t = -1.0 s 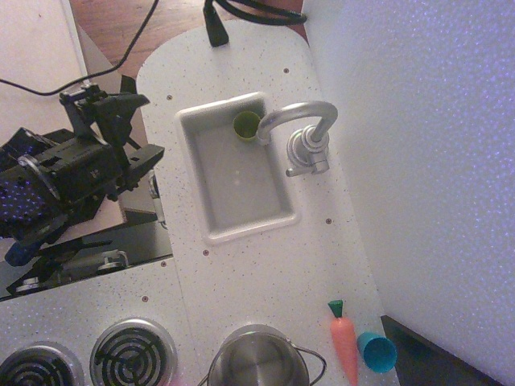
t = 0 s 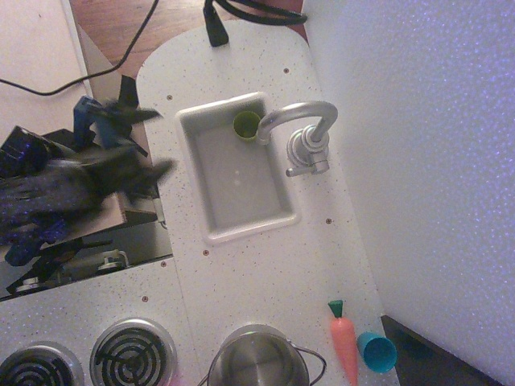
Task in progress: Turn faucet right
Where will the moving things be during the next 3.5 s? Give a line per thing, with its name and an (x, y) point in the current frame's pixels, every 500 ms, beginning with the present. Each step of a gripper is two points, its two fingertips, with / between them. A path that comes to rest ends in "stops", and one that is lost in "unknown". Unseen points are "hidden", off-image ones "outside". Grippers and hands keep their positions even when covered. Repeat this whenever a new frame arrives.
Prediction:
silver faucet: (303, 137) (303, 137) (303, 138) (307, 144) (311, 148) stops
black robot gripper: (160, 114)/(175, 164) (229, 116)/(223, 147) (254, 109)/(249, 134) (274, 145)/(269, 158) (285, 175)/(279, 180) (280, 192)/(275, 198) (278, 205)/(273, 209) (276, 215)/(271, 219)

